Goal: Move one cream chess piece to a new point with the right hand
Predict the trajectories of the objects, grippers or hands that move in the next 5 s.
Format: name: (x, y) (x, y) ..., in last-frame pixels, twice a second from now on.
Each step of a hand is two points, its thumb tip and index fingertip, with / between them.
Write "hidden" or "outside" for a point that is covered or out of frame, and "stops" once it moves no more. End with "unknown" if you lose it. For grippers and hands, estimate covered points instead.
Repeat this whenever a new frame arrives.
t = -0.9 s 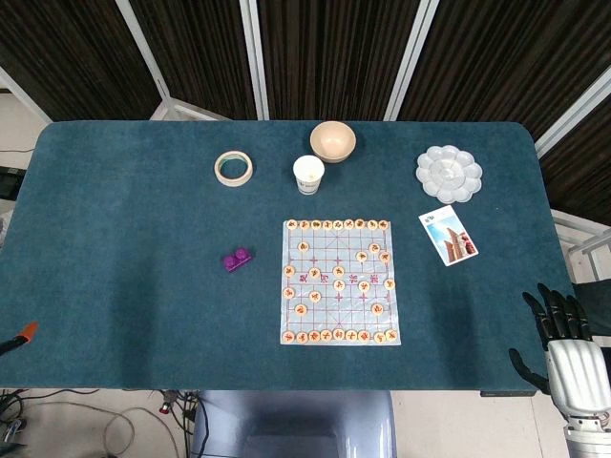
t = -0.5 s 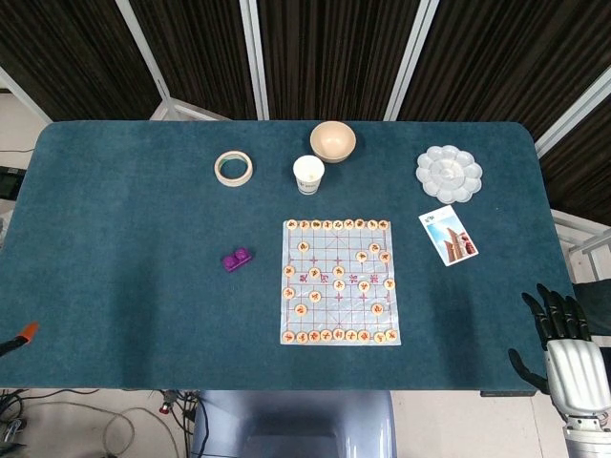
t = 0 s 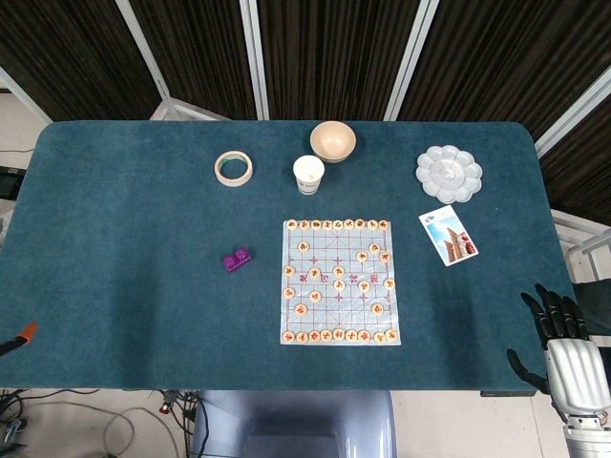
right robot hand: (509, 350)/(522, 294) (471, 337)/(470, 278) (403, 323)/(391, 274) (349, 315)/(328, 276) (330, 310)/(313, 278) (327, 307)/(315, 282) (325, 305)/(317, 285) (323, 304)/(317, 289) (322, 305)/(316, 291) stops

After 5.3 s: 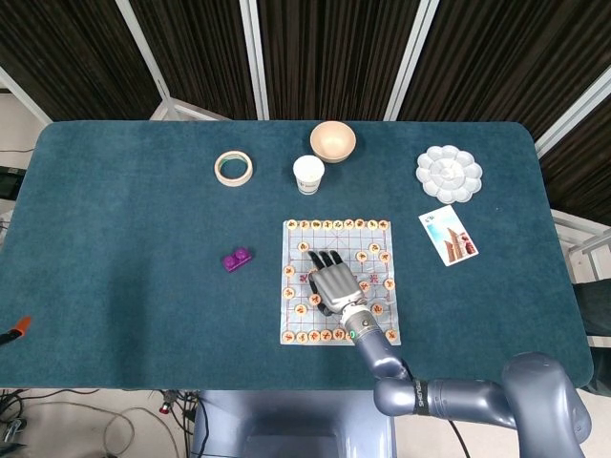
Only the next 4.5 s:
cream chess piece with red character: (315, 300) (320, 293) (322, 288) (319, 288) stops
right robot hand: (320, 305)/(315, 293) (324, 298)/(320, 286) (326, 294)/(322, 281) (323, 294)/(320, 281) (322, 294)/(319, 281) (323, 292)/(320, 280) (321, 292)/(318, 279) (321, 292)/(317, 277) (324, 292)/(317, 269) (368, 297)/(357, 260)

